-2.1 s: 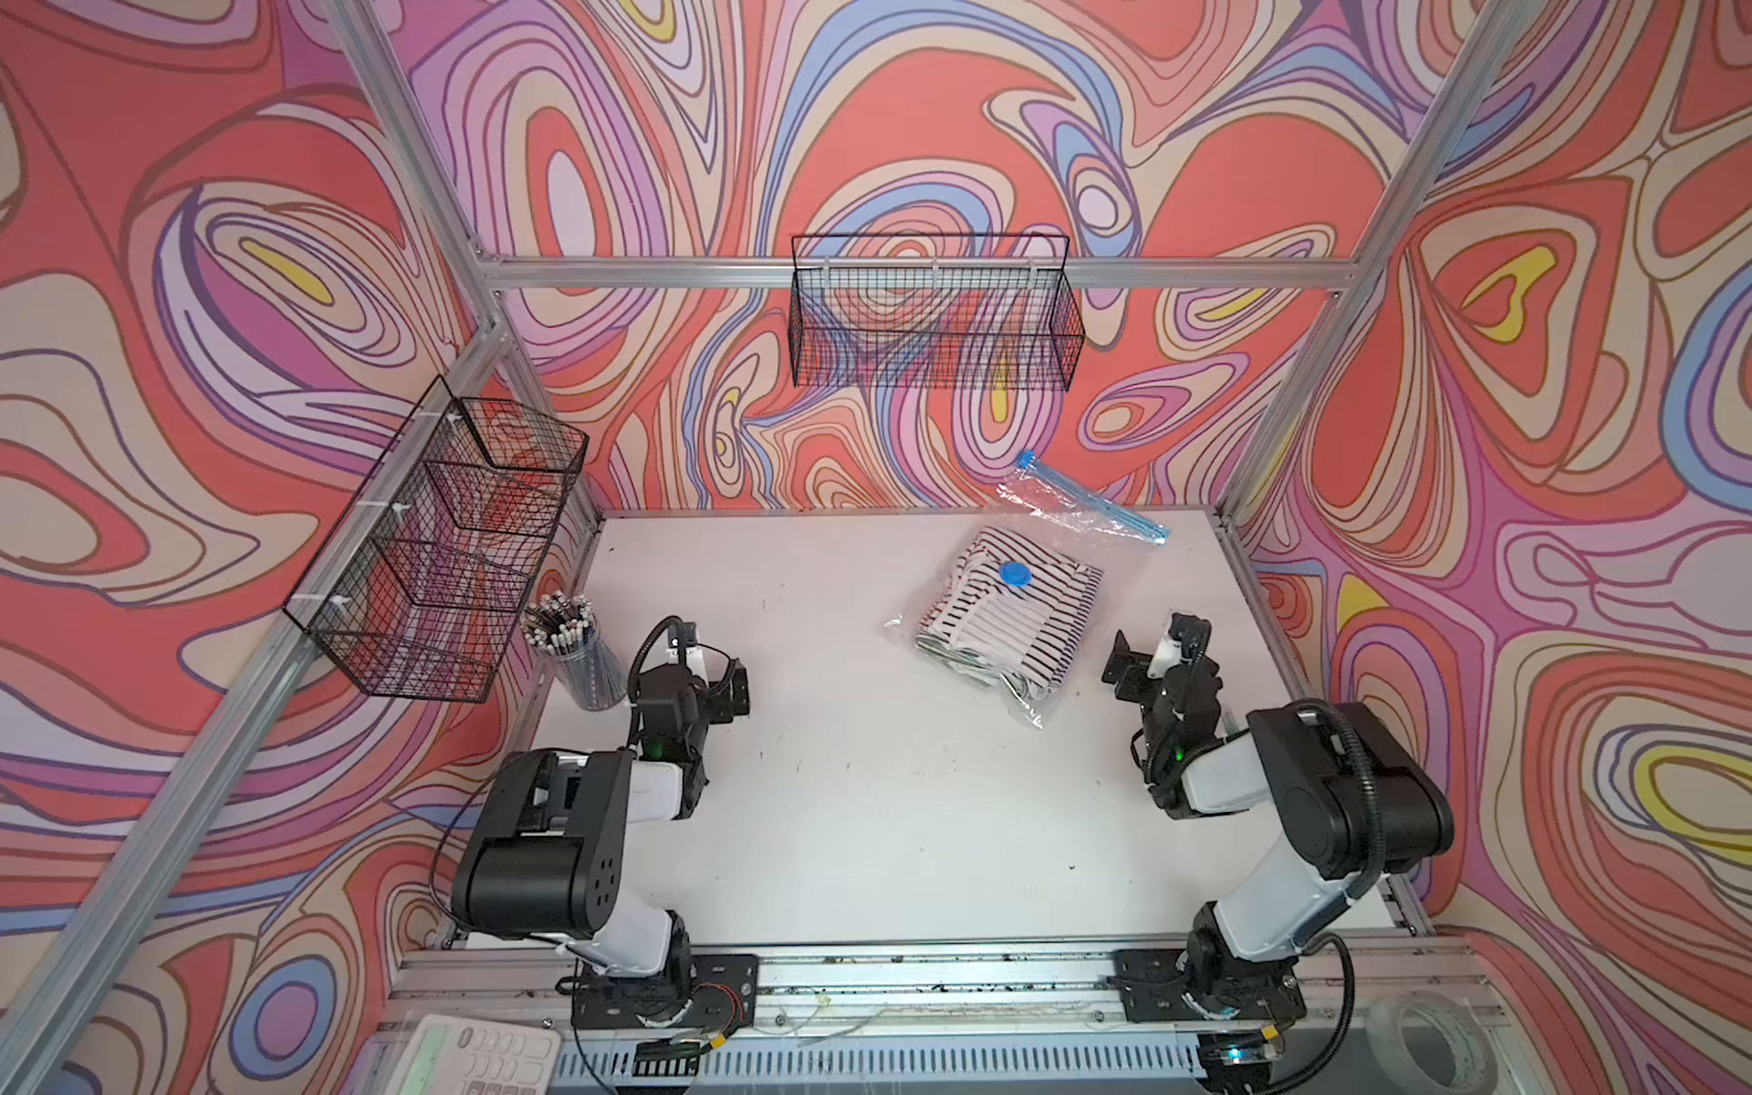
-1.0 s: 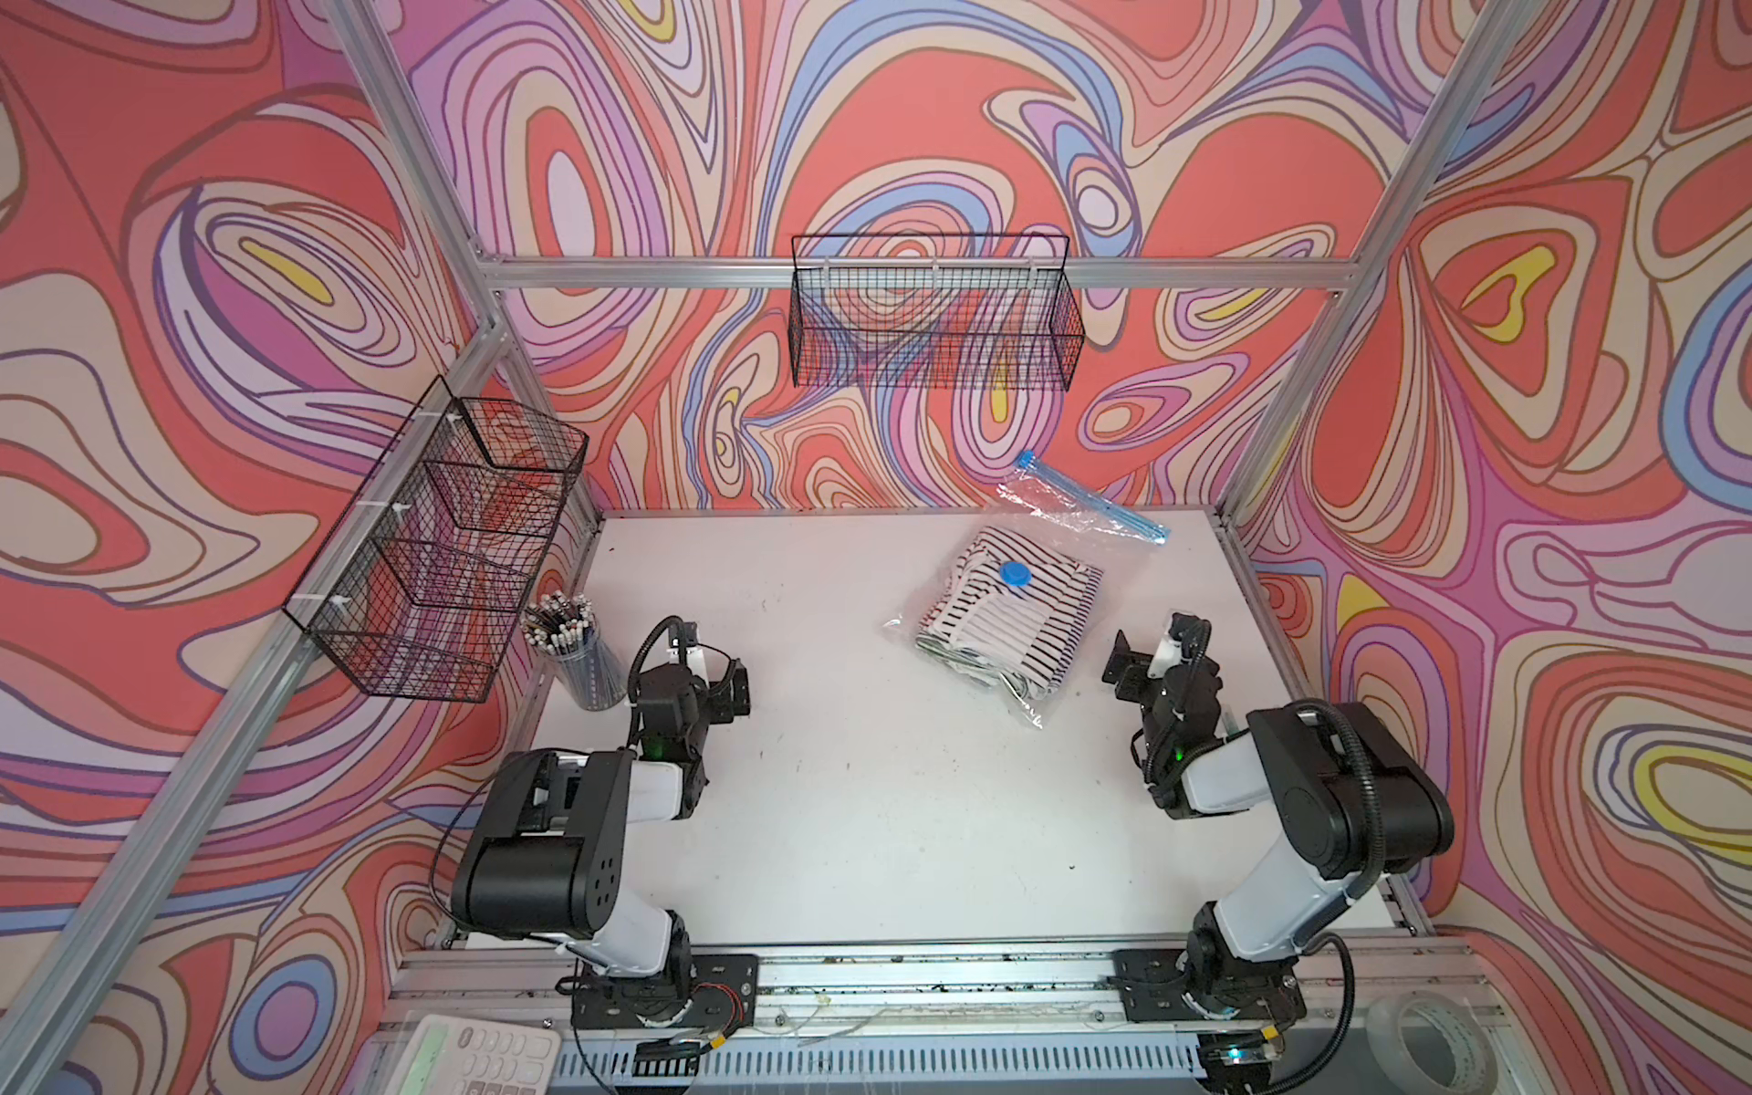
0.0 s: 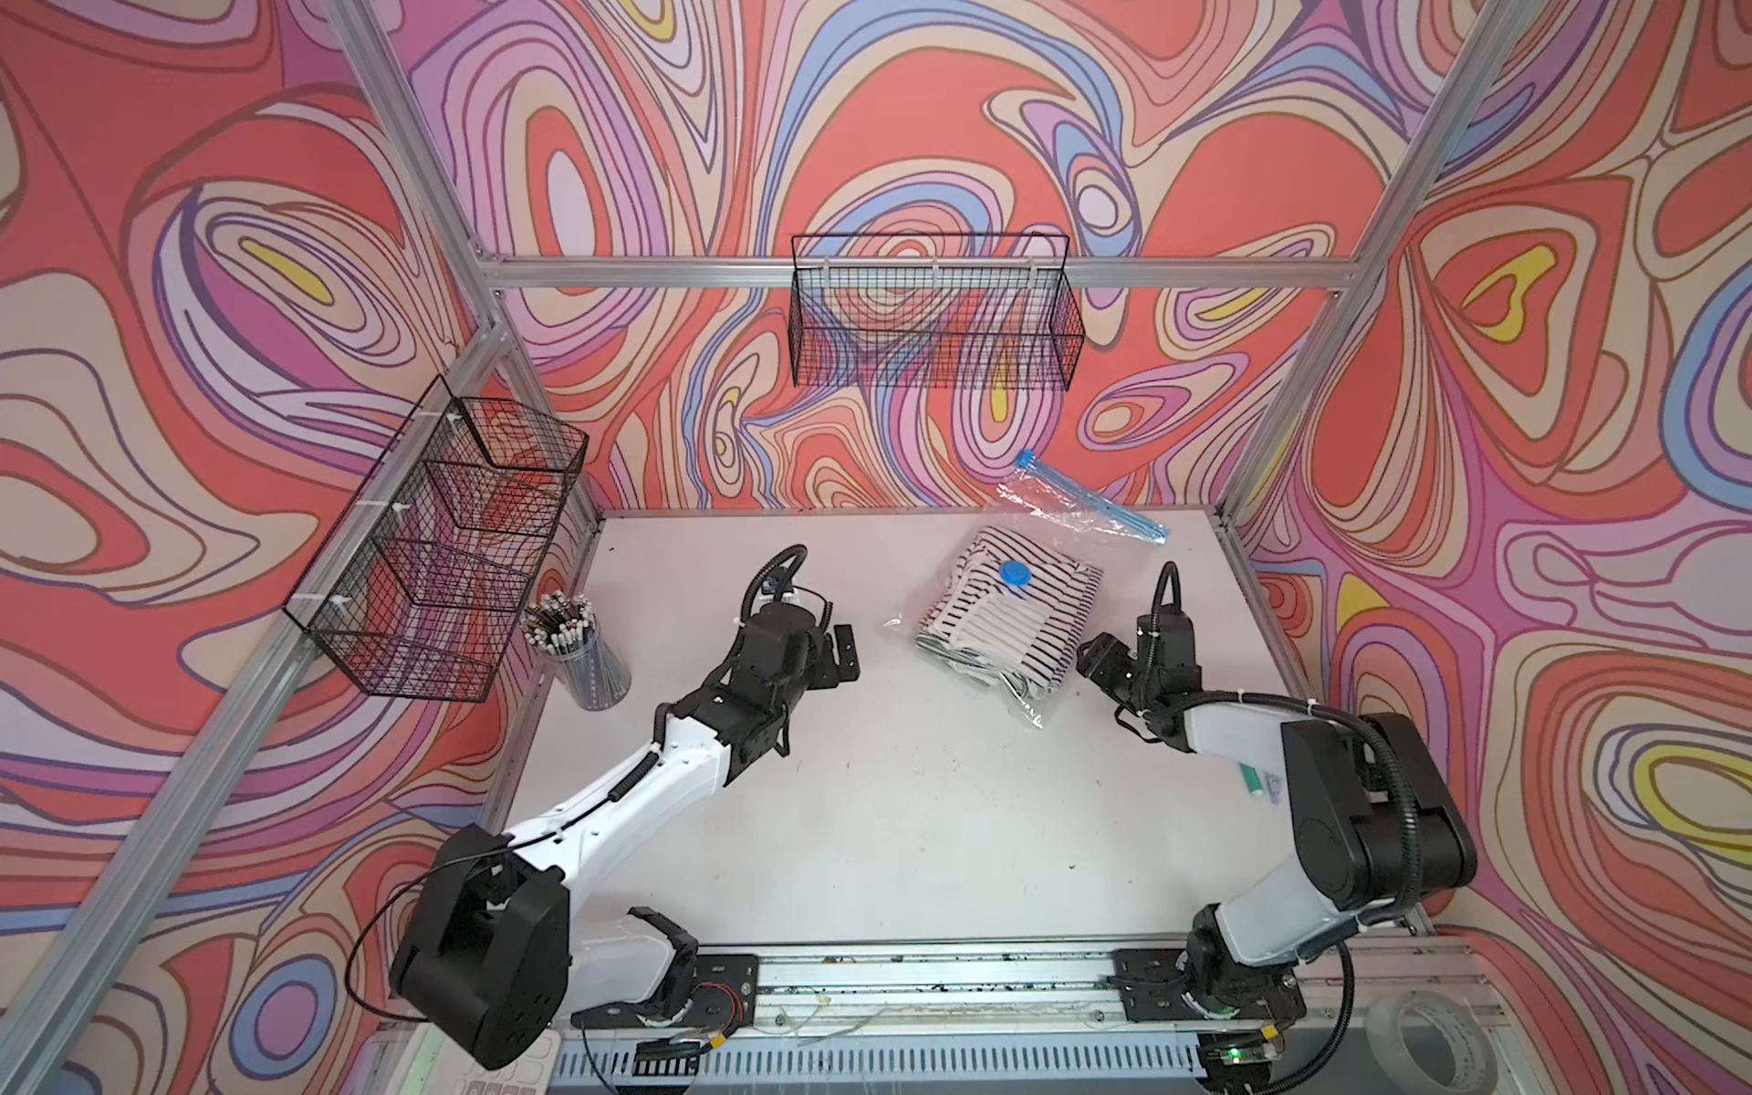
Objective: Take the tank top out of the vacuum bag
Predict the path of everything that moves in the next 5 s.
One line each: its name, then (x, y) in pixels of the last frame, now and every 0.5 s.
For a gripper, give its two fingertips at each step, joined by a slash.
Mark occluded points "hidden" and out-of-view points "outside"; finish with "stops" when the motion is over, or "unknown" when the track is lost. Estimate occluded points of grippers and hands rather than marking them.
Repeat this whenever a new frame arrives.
clear vacuum bag with blue zipper: (1024, 591) (1024, 591) (1018, 595) (1004, 615) (998, 636) (996, 641) (999, 641) (1005, 638) (984, 639) (957, 653) (935, 651)
black-and-white striped tank top: (1007, 613) (1006, 613) (991, 612) (954, 622) (937, 642) (933, 646) (942, 643) (950, 635) (953, 624) (937, 639) (922, 645)
robot's left gripper: (781, 636)/(849, 630) (805, 655)/(869, 648) (803, 664)/(867, 656) (766, 702)/(827, 680) (796, 728)/(836, 697) (847, 726)/(870, 694) (840, 699)/(855, 683) (856, 669)/(857, 668) (850, 578)/(851, 578) (879, 521)/(880, 522) (895, 517)/(896, 518)
robot's right gripper: (1080, 649)/(1112, 673) (1064, 655)/(1071, 662) (1046, 662)/(1046, 662) (928, 714)/(928, 714) (922, 664)/(960, 678) (942, 668)/(986, 680) (962, 670)/(1009, 680) (977, 679)/(1026, 689) (982, 679)/(1039, 692) stops

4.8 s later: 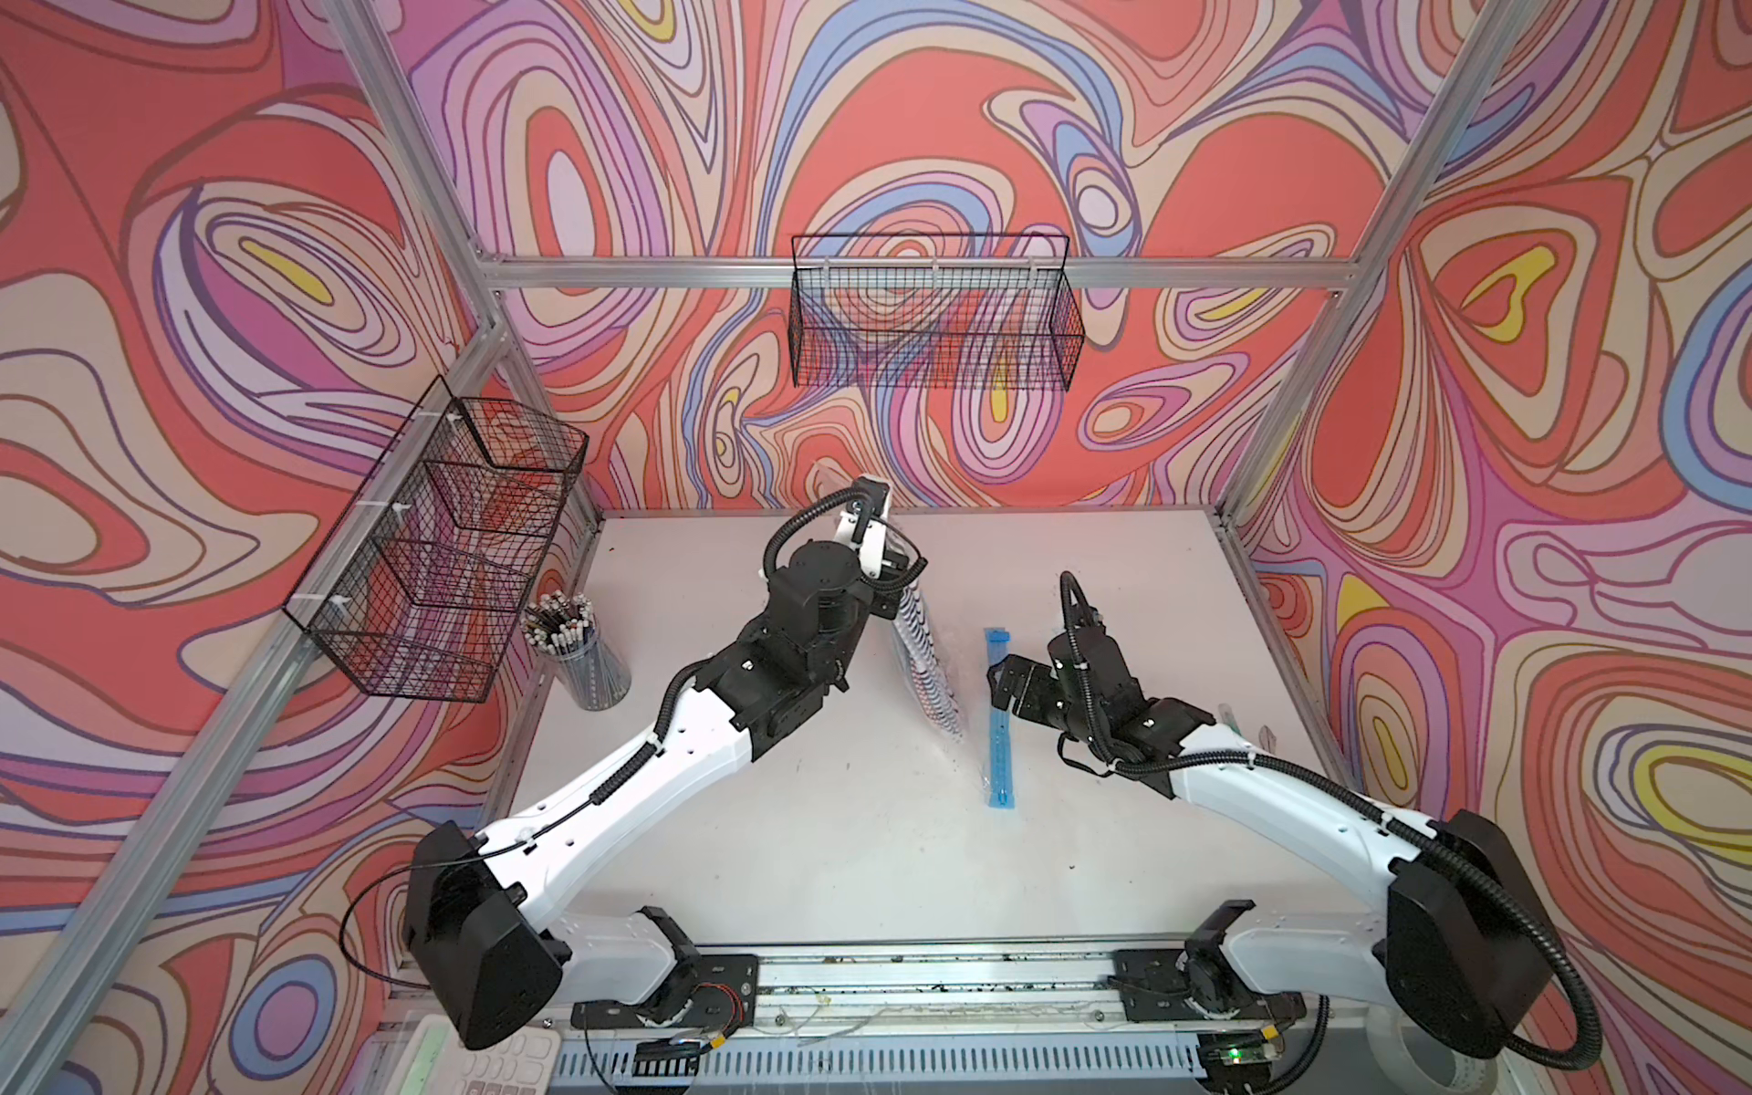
clear vacuum bag with blue zipper: (939, 660) (929, 639) (919, 617) (912, 607) (905, 598) (860, 669) (805, 702) (788, 706) stops
black-and-white striped tank top: (925, 649) (918, 640) (910, 631) (902, 634) (894, 639) (860, 687) (829, 709) (818, 712) (812, 712) stops
robot's left gripper: (881, 523)/(882, 523) (891, 524)/(892, 524) (905, 498)/(906, 499) (904, 497)/(905, 498) (856, 490)/(858, 490) (782, 531)/(784, 531) (745, 607)/(799, 610) (770, 637)/(847, 644) (814, 680)/(885, 695) (883, 725)/(937, 757) (892, 734)/(937, 758)
robot's right gripper: (990, 672)/(1046, 689) (993, 670)/(1048, 688) (994, 667)/(1050, 685) (988, 664)/(1043, 681) (981, 658)/(1035, 674) (970, 662)/(1023, 678) (967, 702)/(1012, 720) (954, 702)/(984, 717) (943, 694)/(954, 700) (931, 669)/(938, 672) (926, 668)/(933, 672)

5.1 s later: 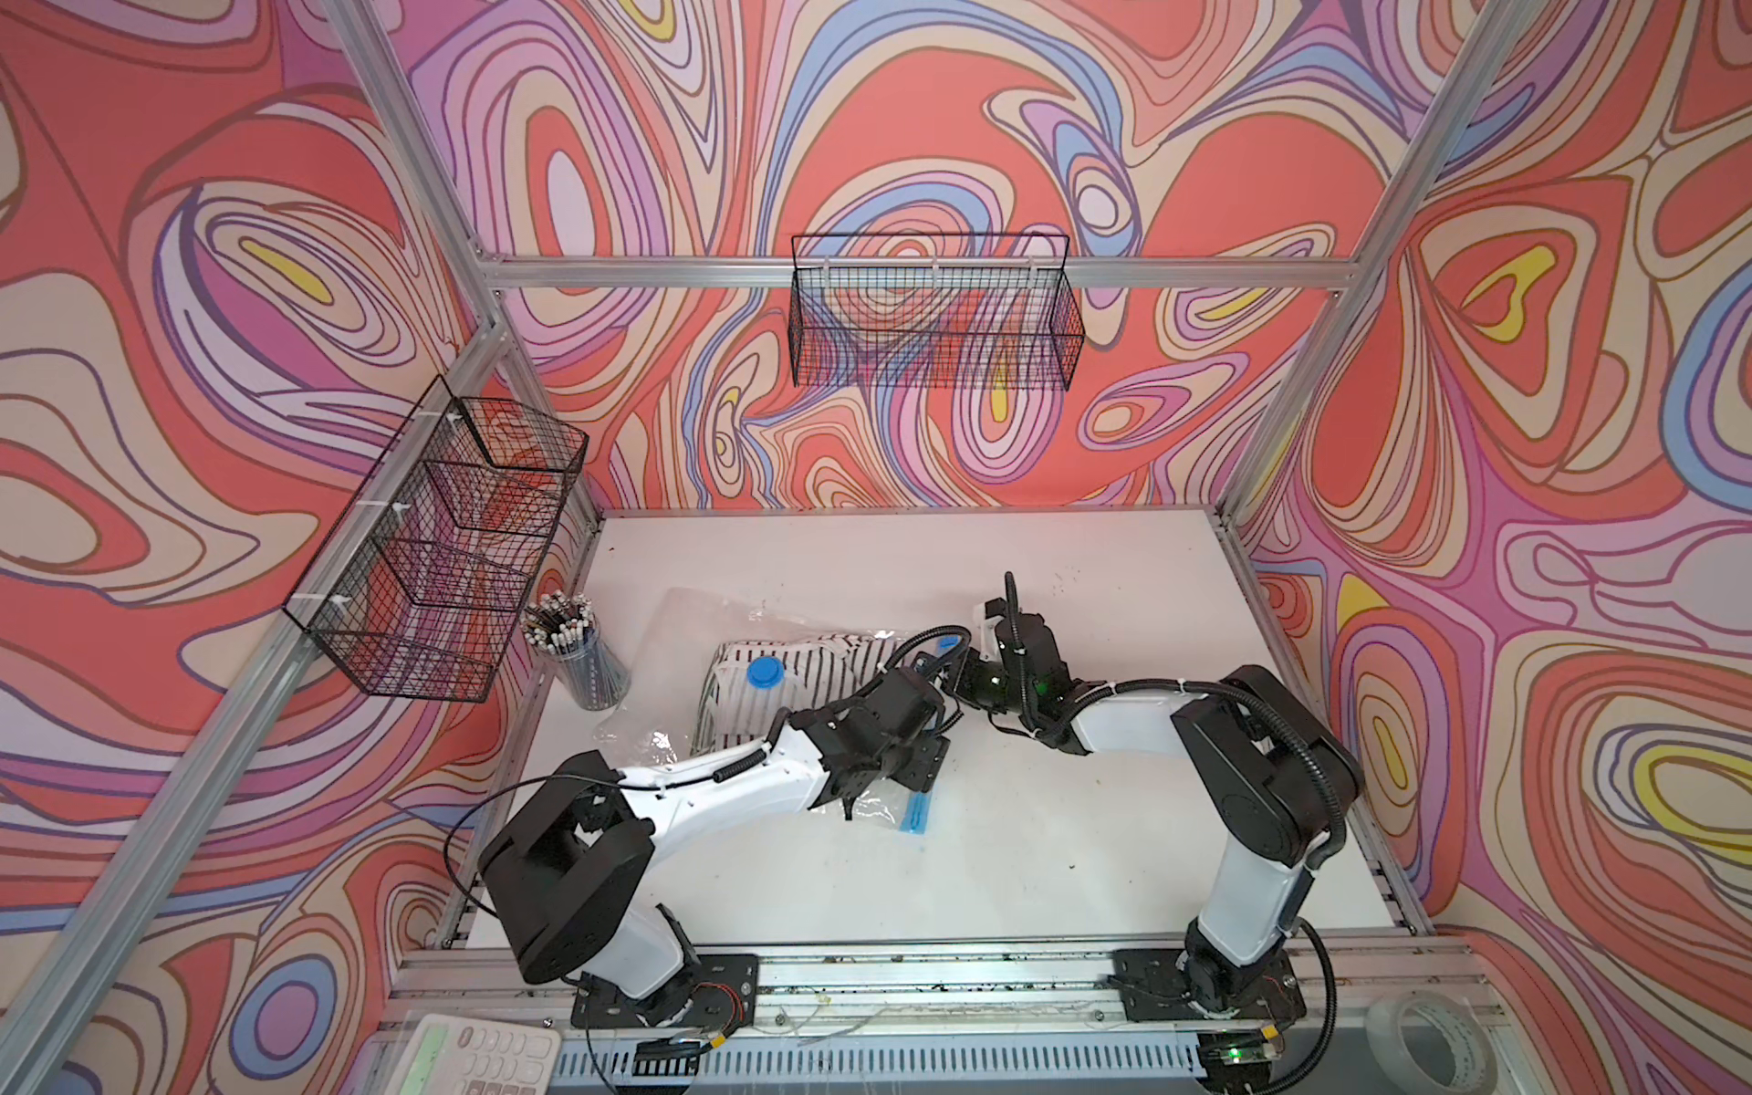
robot's left gripper: (895, 730)/(939, 753) (897, 727)/(933, 742) (904, 722)/(930, 732) (908, 700)/(909, 700) (906, 681)/(907, 682) (903, 671)/(904, 672) (892, 652)/(893, 653) stops
robot's right gripper: (925, 668)/(932, 671) (925, 665)/(931, 670) (929, 666)/(935, 671) (941, 668)/(957, 680) (949, 687)/(967, 698) (938, 694)/(945, 697) (935, 650)/(936, 650) (955, 659)/(977, 666) (962, 668)/(980, 675) (932, 681)/(942, 686) (907, 695)/(916, 700)

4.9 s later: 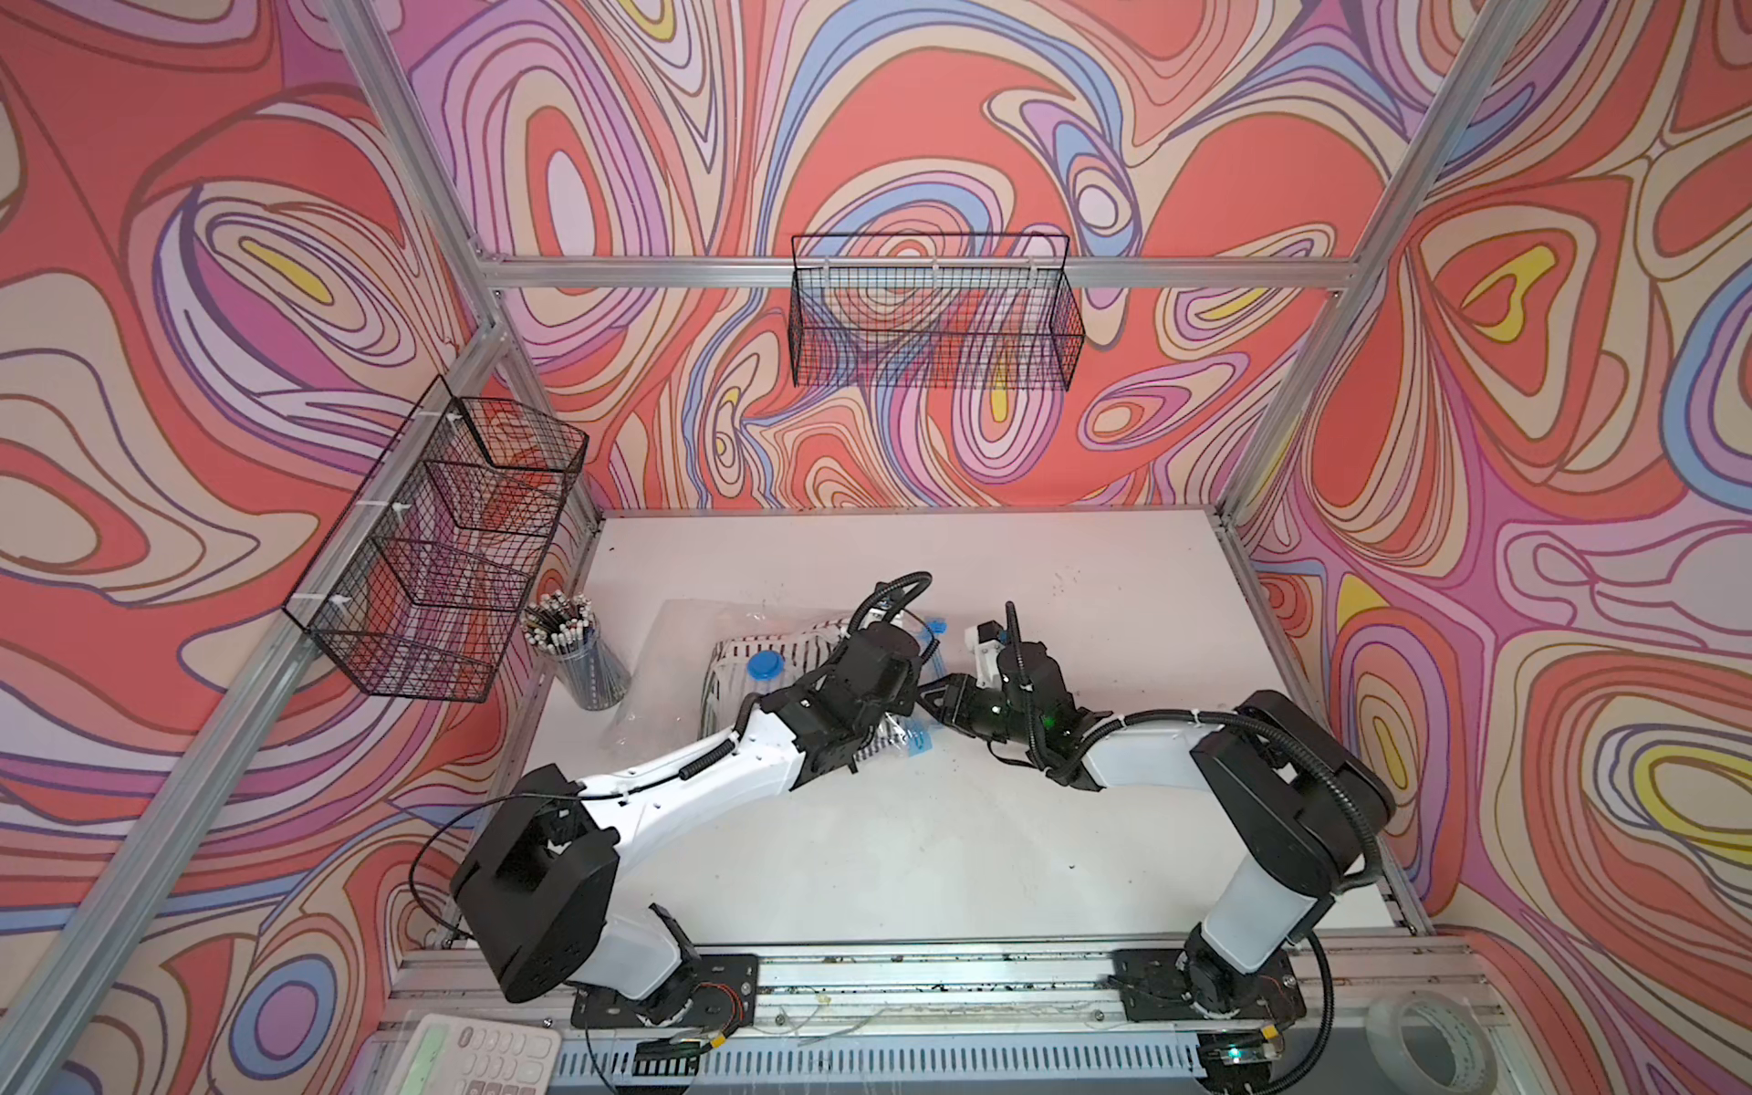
clear vacuum bag with blue zipper: (786, 687) (786, 687) (782, 687) (778, 687) (784, 688) (792, 689) (800, 690) (815, 690) stops
black-and-white striped tank top: (805, 693) (805, 693) (800, 693) (795, 693) (801, 693) (810, 694) (819, 695) (840, 699) stops
robot's right gripper: (913, 693)/(922, 698) (895, 701)/(904, 706) (886, 697)/(895, 702) (885, 698)/(885, 698) (889, 694)/(889, 694) (908, 690)/(908, 690) (906, 676)/(906, 676) (922, 657)/(922, 657) (936, 655)/(936, 655) (936, 663)/(948, 665) (926, 687)/(936, 689)

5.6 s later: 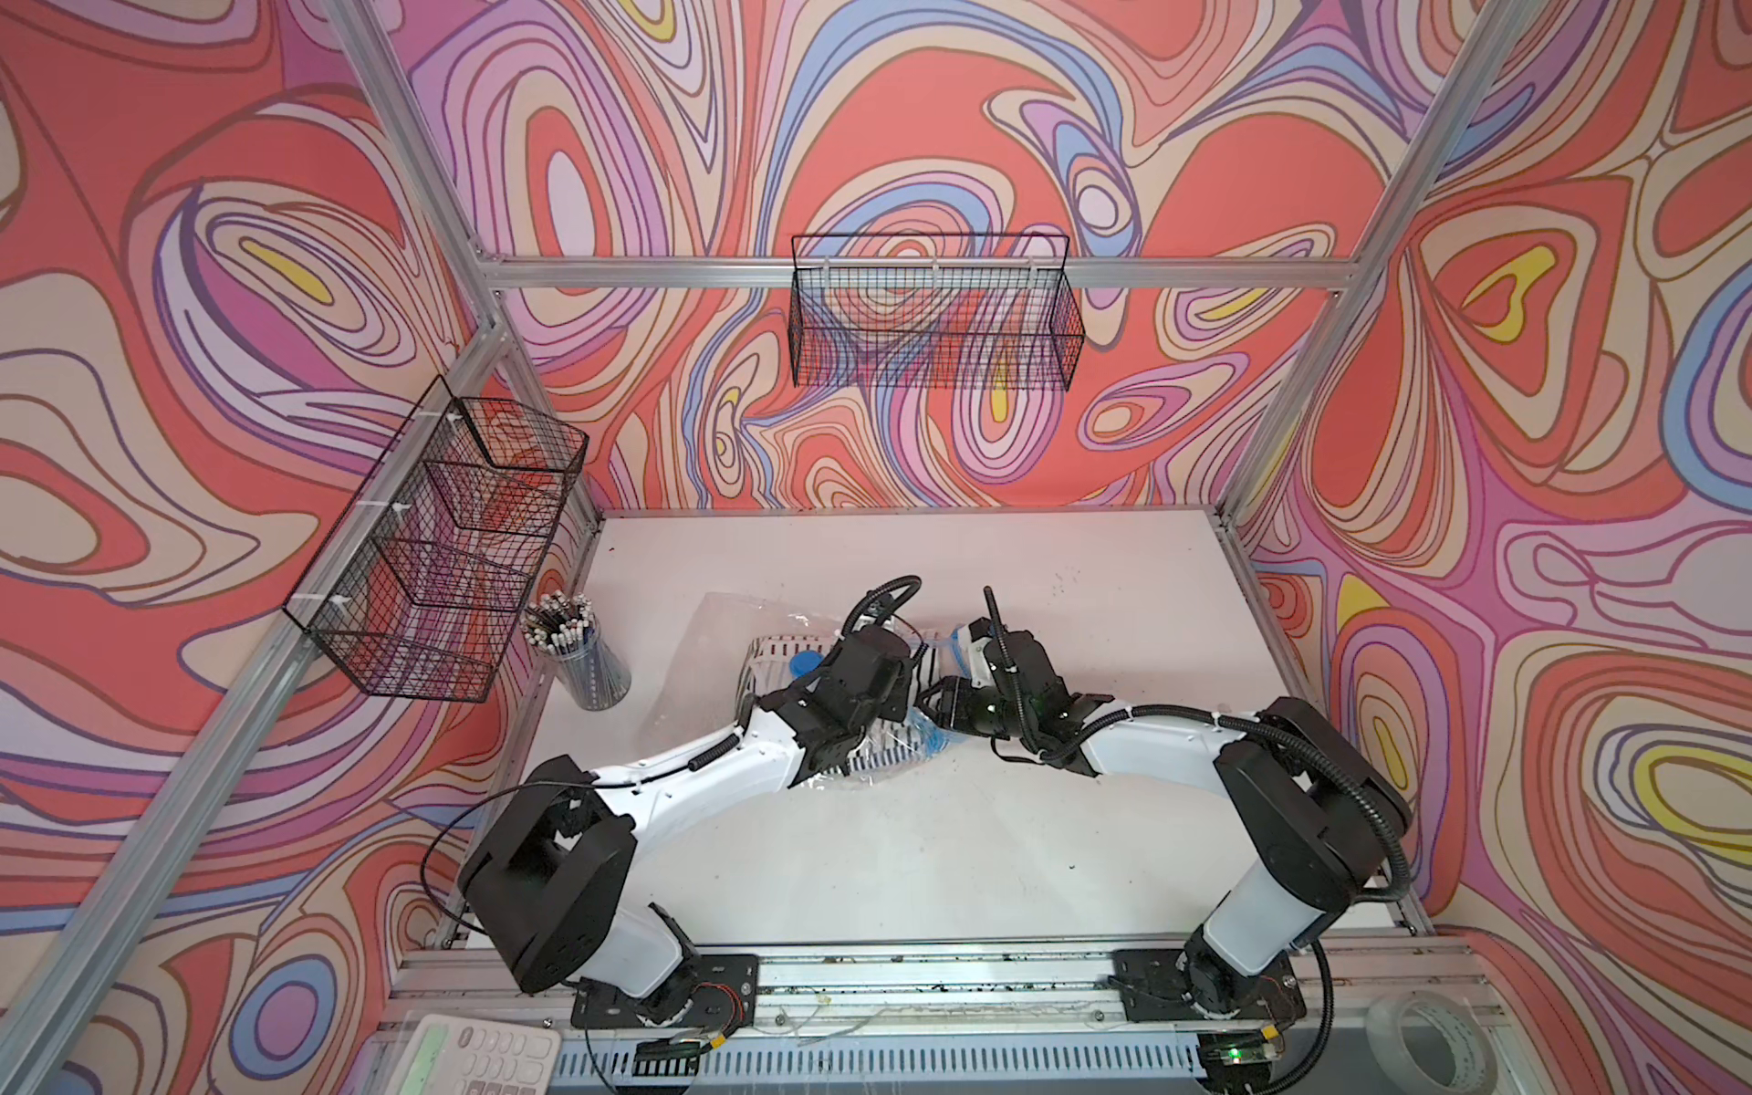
robot's left gripper: (885, 662)/(886, 662) (888, 663)/(889, 663) (887, 670)/(888, 670) (884, 672)/(885, 672) (873, 673)/(874, 673) (885, 692)/(886, 692) (899, 703)/(900, 703) stops

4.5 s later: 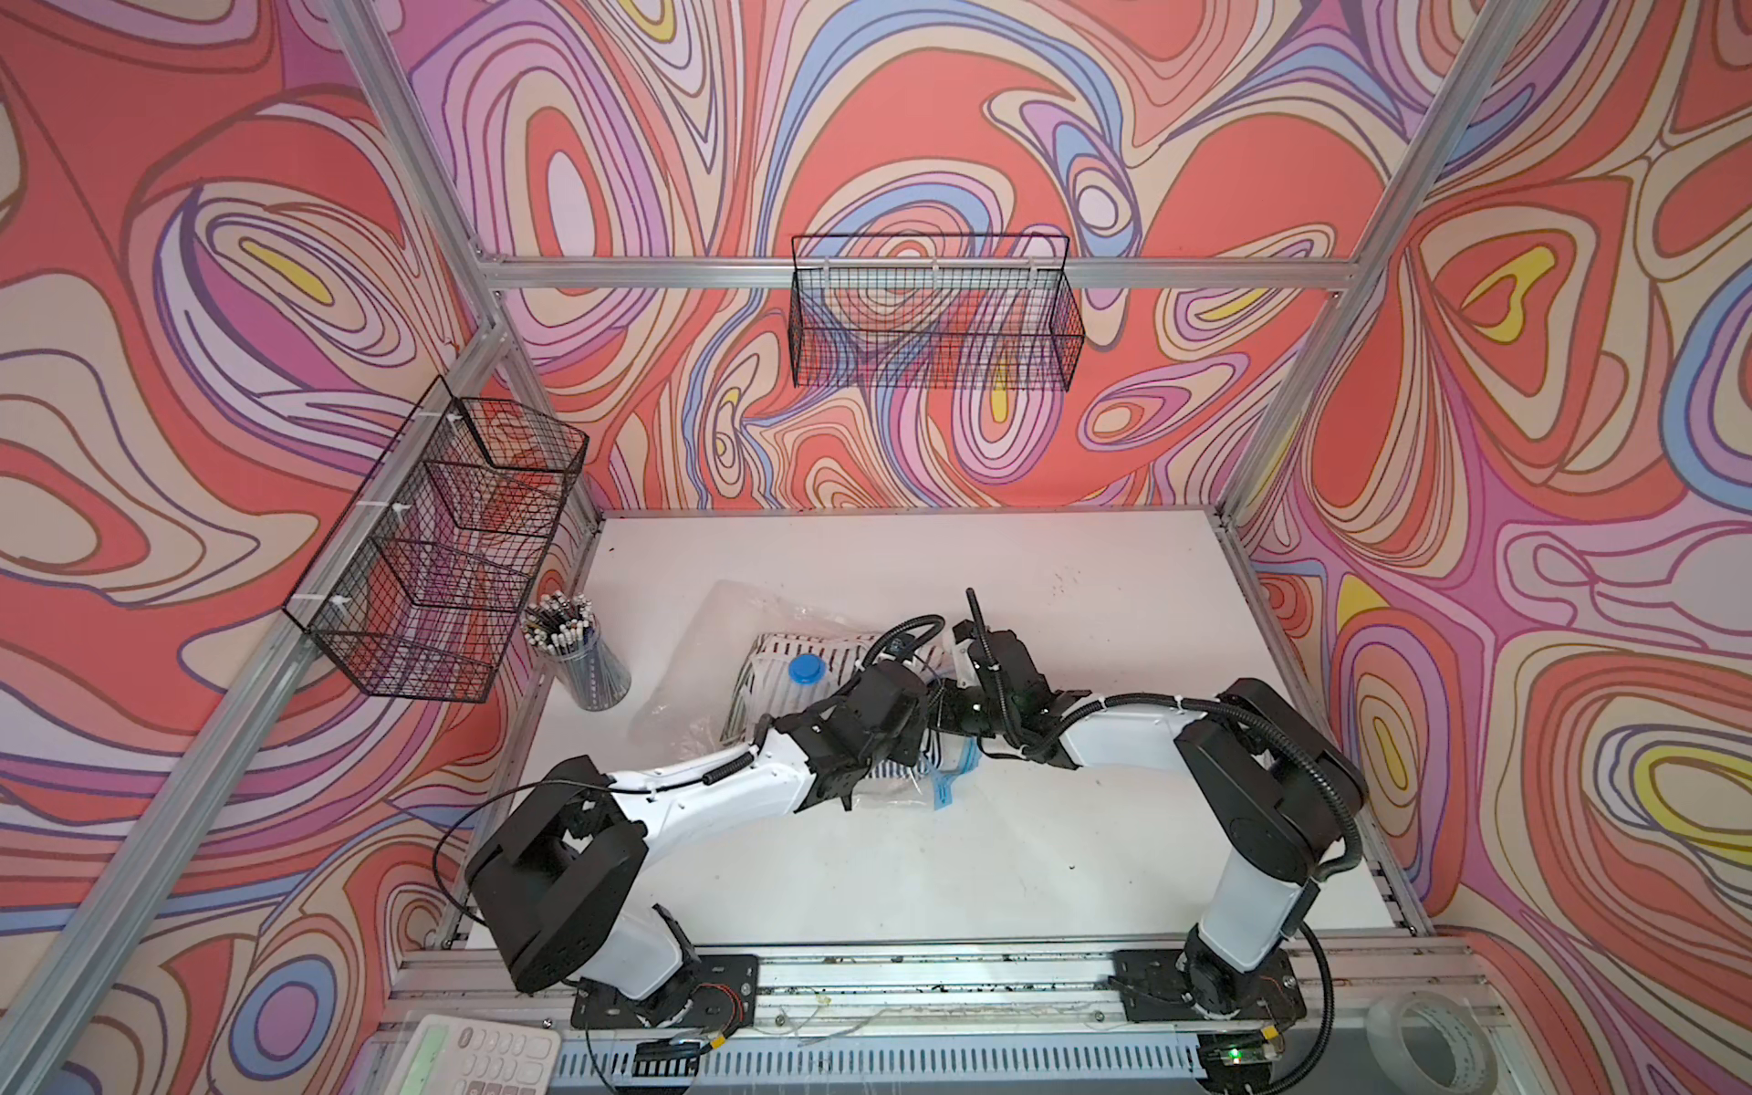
clear vacuum bag with blue zipper: (807, 695) (805, 695) (802, 695) (804, 691) (807, 687) (827, 679) (840, 673) (849, 660) (852, 658) (860, 660) (869, 667)
black-and-white striped tank top: (832, 709) (828, 709) (824, 709) (828, 707) (835, 704) (868, 693) (881, 687) (890, 676) stops
robot's left gripper: (906, 710)/(907, 711) (906, 710)/(907, 711) (905, 710)/(906, 710) (879, 690)/(880, 690) (859, 688)/(860, 688) (866, 670)/(867, 670) (870, 659)/(871, 659) (881, 640)/(882, 640) (849, 624)/(908, 624) (843, 619)/(914, 619) (760, 643)/(826, 625)
robot's right gripper: (906, 704)/(918, 707) (905, 705)/(923, 709) (899, 701)/(899, 701) (904, 681)/(904, 681) (914, 663)/(914, 663) (959, 648)/(959, 648) (966, 644)/(966, 644) stops

